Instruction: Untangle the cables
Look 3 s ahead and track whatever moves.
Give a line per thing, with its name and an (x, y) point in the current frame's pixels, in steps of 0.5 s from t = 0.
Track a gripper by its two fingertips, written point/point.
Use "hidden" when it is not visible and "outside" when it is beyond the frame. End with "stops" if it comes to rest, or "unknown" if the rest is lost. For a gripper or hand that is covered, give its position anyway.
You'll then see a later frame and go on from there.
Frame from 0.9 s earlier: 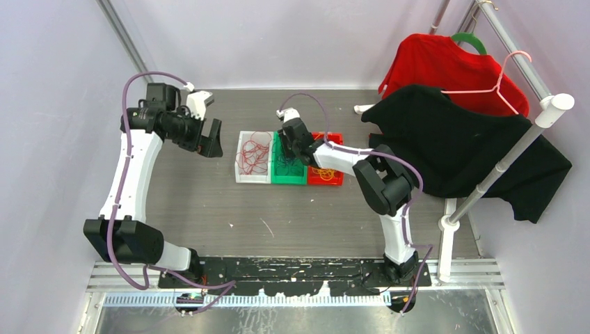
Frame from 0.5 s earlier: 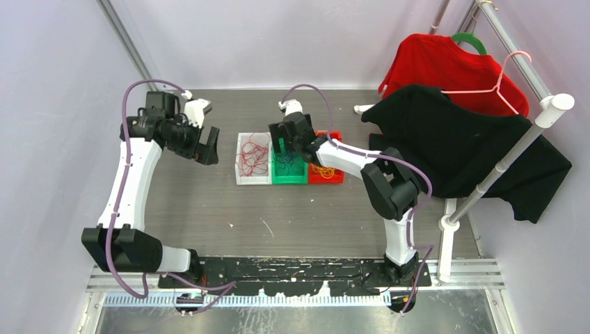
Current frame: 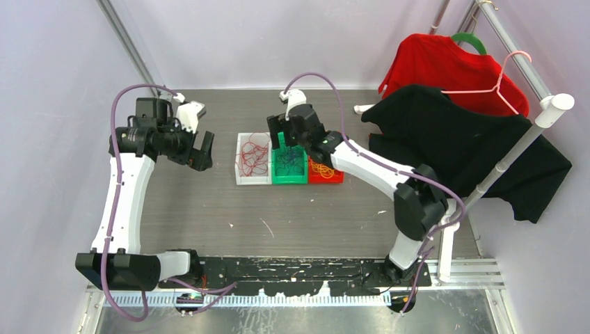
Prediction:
robot's left gripper: (186, 153)/(212, 164) (189, 150)/(214, 158) (194, 165)/(218, 170) (199, 172)/(223, 175) (201, 172)/(224, 175) (202, 160)/(226, 163) (202, 161)/(226, 164)
robot's right gripper: (272, 136)/(297, 127) (311, 141)/(340, 135) (381, 152)/(411, 160) (404, 165)/(428, 180) (386, 161)/(411, 172) stops

